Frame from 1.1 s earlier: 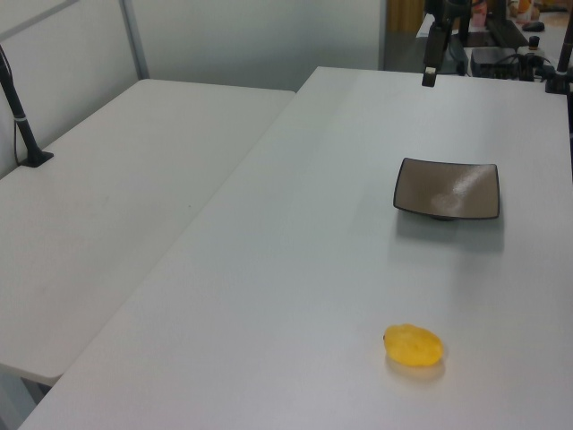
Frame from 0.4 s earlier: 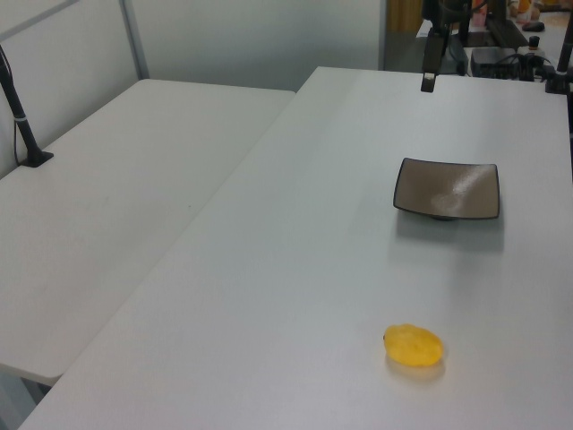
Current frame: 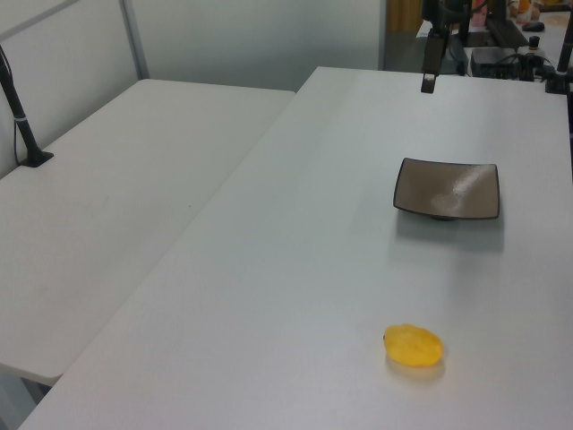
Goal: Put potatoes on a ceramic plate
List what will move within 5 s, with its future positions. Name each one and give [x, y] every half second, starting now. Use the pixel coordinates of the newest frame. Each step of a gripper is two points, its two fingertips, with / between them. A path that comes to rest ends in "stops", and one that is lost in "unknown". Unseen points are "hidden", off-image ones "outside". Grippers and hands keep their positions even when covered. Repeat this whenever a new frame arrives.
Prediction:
yellow potato: [414, 346] [414, 346] [414, 346] [414, 346] [414, 346] [414, 346] [414, 345] [414, 341] [412, 337] [404, 274] [425, 185]
gripper: [433, 77]/[427, 93] [432, 84]/[427, 101] [430, 106]/[428, 126] [449, 151]/[444, 176] [439, 238]/[431, 270] [427, 285]/[419, 321] [417, 313]/[410, 352] [417, 328]/[413, 367] [415, 336]/[412, 363] [404, 276]/[398, 300] [427, 185]/[418, 204]

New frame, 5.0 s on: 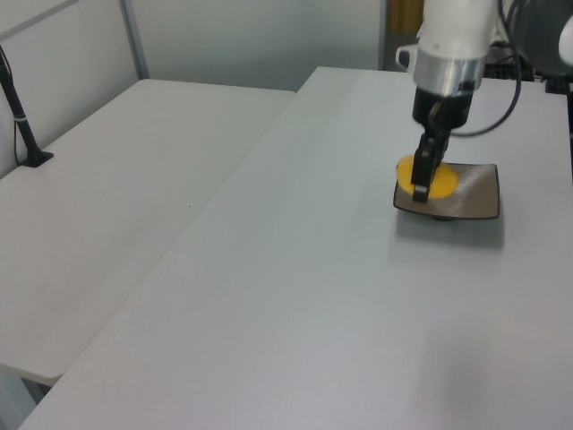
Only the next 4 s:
yellow potato: [427, 177] [450, 124] [444, 96] [454, 99] [460, 141] [450, 178] [445, 194] stops
gripper: [429, 180]/[420, 199] [451, 131]/[447, 147] [442, 101]/[439, 114] [460, 106]/[457, 117] [463, 147]/[460, 159] [450, 180]/[447, 194] [445, 176]/[439, 196] [441, 120]/[432, 140] [455, 66]/[444, 85]

